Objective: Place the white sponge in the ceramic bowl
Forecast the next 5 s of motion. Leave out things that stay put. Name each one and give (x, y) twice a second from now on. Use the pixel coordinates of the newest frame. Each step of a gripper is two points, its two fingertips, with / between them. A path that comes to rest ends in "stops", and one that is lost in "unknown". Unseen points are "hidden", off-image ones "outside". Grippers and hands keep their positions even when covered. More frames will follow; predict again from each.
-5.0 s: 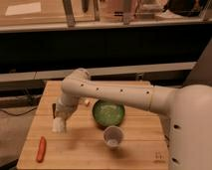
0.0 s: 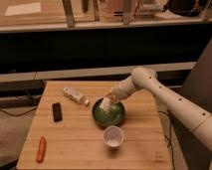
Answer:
white sponge: (106, 104) (106, 104) (107, 104) (108, 104) (108, 104) (109, 104) (109, 105) stops
robot gripper: (103, 99)/(111, 104) (104, 99)/(111, 104) (105, 99)/(112, 104) (105, 99)/(112, 105) (106, 99)/(113, 105) (106, 99)/(114, 105) (107, 100)/(114, 105) (107, 100)/(115, 105) stops

